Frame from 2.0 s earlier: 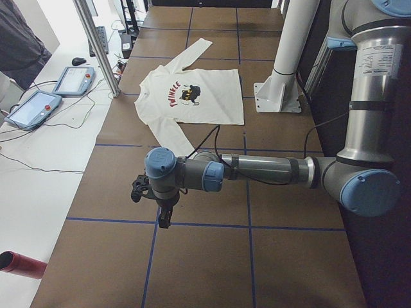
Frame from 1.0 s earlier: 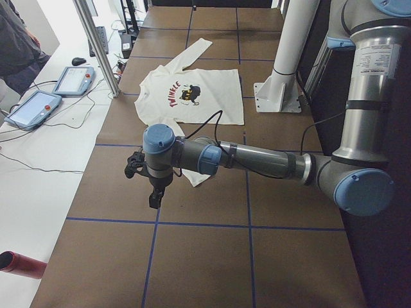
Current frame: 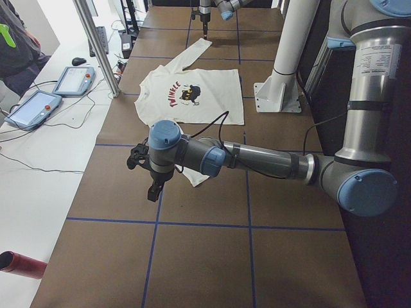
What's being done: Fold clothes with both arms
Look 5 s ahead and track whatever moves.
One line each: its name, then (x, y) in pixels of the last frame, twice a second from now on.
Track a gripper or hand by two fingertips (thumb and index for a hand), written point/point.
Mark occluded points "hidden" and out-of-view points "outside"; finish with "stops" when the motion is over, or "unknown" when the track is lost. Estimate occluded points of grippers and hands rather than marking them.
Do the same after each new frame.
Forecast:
reacher stick with green handle: (6, 35) (9, 35) (12, 34) (16, 34) (17, 36) (13, 40) (9, 43) (8, 43) (10, 40) hidden hidden
robot's left gripper: (156, 198)/(166, 178) (157, 196)/(167, 176) (156, 196)/(167, 176) (156, 196)/(167, 176) (156, 196)/(167, 176) (156, 196)/(167, 176) (156, 196)/(167, 176) (156, 198)/(167, 178) (157, 201)/(167, 180) (157, 207)/(167, 186) (170, 190)/(173, 171)
robot's right gripper: (206, 39)/(205, 34) (207, 42)/(206, 37) (207, 43)/(207, 38) (207, 43)/(207, 41) (204, 44)/(204, 43) (191, 43)/(191, 43) (168, 45)/(168, 45) (165, 72)/(165, 72) (179, 95)/(178, 95) (183, 100)/(181, 95) (177, 79)/(177, 72)

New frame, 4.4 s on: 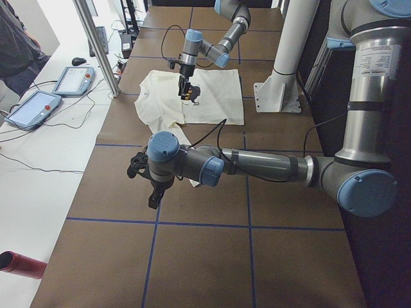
reacher stick with green handle: hidden hidden hidden (28, 45) (26, 61) (27, 67) (27, 67) (27, 67) (27, 67) stops
hand on the left: outside outside outside (10, 36)/(15, 42) (7, 46)/(13, 53) (12, 52)/(17, 59) (12, 53)/(17, 59) (13, 53)/(18, 60) (14, 55)/(19, 60) (14, 56)/(19, 62) (11, 56)/(15, 61)
robot's left gripper: (157, 204)/(167, 184) (163, 196)/(169, 176) (190, 178)/(188, 160) (206, 179)/(200, 164) (206, 185)/(200, 170) (205, 186)/(199, 172) (204, 184)/(200, 175) (203, 178)/(201, 174) (204, 166)/(203, 165) (195, 136)/(195, 136) (173, 99)/(173, 99)
robot's right gripper: (183, 100)/(180, 97) (179, 88)/(179, 80) (173, 60)/(173, 53) (172, 46)/(171, 39) (173, 46)/(172, 39) (173, 46)/(172, 39) (173, 46)/(172, 39) (173, 46)/(172, 39) (173, 45)/(172, 39) (175, 41)/(174, 34) (182, 32)/(182, 26)

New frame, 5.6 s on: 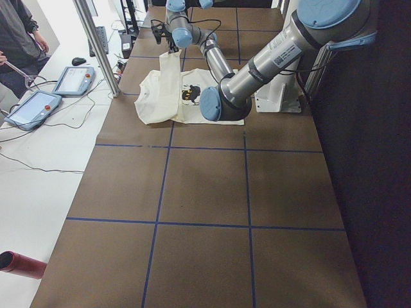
reacher stick with green handle: (18, 71) (21, 72) (22, 72) (23, 72) (23, 72) (24, 69) (28, 64) (31, 60) stops
hand on the left: (3, 53)/(6, 59) (6, 54)/(10, 60) (7, 55)/(11, 61) (8, 56)/(12, 62) (8, 56)/(12, 62) (10, 55)/(14, 60) (14, 52)/(19, 57) (18, 49)/(24, 54) stops
robot's left gripper: (171, 53)/(171, 53) (182, 60)/(182, 60) (191, 65)/(188, 57) (195, 76)/(193, 64) (204, 94)/(205, 82) (207, 103)/(210, 91) stops
robot's right gripper: (187, 28)/(186, 22) (187, 28)/(186, 22) (186, 29)/(186, 23) (190, 35)/(190, 30) (208, 52)/(209, 46) (232, 70)/(232, 63) (237, 74)/(237, 67) stops

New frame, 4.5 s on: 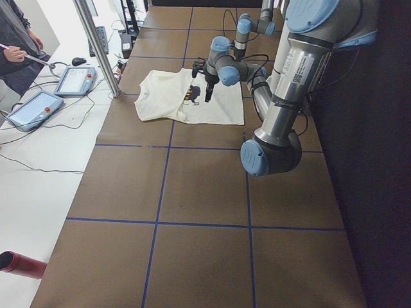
hand on the left: (20, 48)/(26, 54) (19, 49)/(25, 54) (19, 50)/(25, 55) (20, 51)/(26, 56) (23, 53)/(28, 58) (26, 53)/(31, 59) (30, 51)/(34, 56) (29, 50)/(34, 56) (25, 53)/(30, 59) (26, 55)/(31, 60) (27, 56)/(31, 61)
robot's left gripper: (206, 102)/(209, 89) (206, 102)/(209, 90) (206, 102)/(209, 90) (209, 110)/(210, 97) (230, 120)/(227, 108) (242, 123)/(238, 114) (242, 126)/(238, 117) (242, 127)/(238, 119) (241, 125)/(239, 121) (240, 121)/(240, 121) (243, 113)/(243, 112)
robot's right gripper: (236, 74)/(237, 68) (236, 73)/(237, 70) (236, 71)/(236, 71) (234, 69)/(234, 69) (231, 67)/(231, 67) (231, 67)/(231, 67) (230, 68)/(231, 67) (230, 67)/(230, 67) (230, 67)/(230, 67) (230, 67)/(230, 67) (233, 62)/(233, 61)

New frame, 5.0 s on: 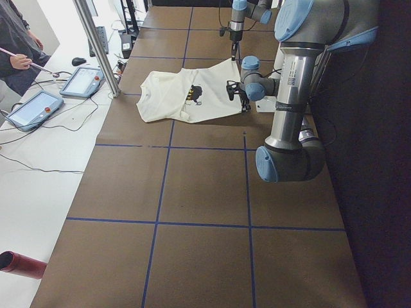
cream long-sleeved shirt: (193, 93) (199, 94) (204, 95) (210, 96) (202, 97) (195, 98) stops
reacher stick with green handle: (33, 65) (33, 65) (33, 65) (33, 65) (36, 70) (39, 74) hidden hidden hidden hidden hidden
hand on the left: (27, 56)/(31, 62) (27, 58)/(32, 62) (27, 59)/(32, 62) (28, 60)/(32, 63) (28, 63)/(31, 68) (28, 67)/(31, 74) (26, 73)/(28, 80) (24, 79)/(26, 86) stops
robot's left gripper: (244, 112)/(243, 111) (262, 102)/(262, 101) (269, 99)/(269, 98) (248, 100)/(248, 99) (220, 104)/(220, 104) (200, 110)/(200, 110) (187, 114)/(187, 114) (180, 121)/(180, 121) (179, 118)/(179, 117) (178, 118)/(178, 112) (180, 113)/(178, 101)
robot's right gripper: (233, 61)/(233, 61) (248, 51)/(248, 51) (253, 47)/(253, 47) (233, 51)/(233, 51) (208, 54)/(208, 54) (188, 57)/(188, 57) (176, 62)/(176, 62) (174, 64)/(174, 64) (174, 64)/(174, 64) (174, 65)/(176, 63) (188, 64)/(191, 60)

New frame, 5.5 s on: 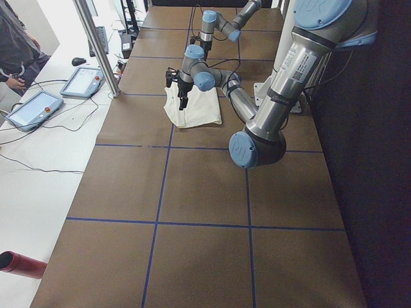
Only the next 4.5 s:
cream long-sleeved shirt: (193, 99) (195, 98) (196, 96) (206, 90) (220, 82) stops
hand on the left: (24, 81)/(25, 87) (21, 83)/(22, 89) stops
robot's left gripper: (181, 110)/(179, 98) (181, 109)/(180, 97) (182, 107)/(181, 95) (183, 105)/(182, 92) (190, 103)/(188, 90) (209, 103)/(206, 91) (233, 107)/(227, 98) (236, 109)/(230, 101) (234, 111)/(228, 103) (231, 110)/(229, 108)
robot's right gripper: (202, 69)/(204, 64) (208, 73)/(209, 69) (211, 71)/(212, 71) (230, 64)/(230, 64) (252, 58)/(252, 58) (242, 53)/(241, 51) (223, 43)/(223, 42) (220, 42)/(220, 40) stops

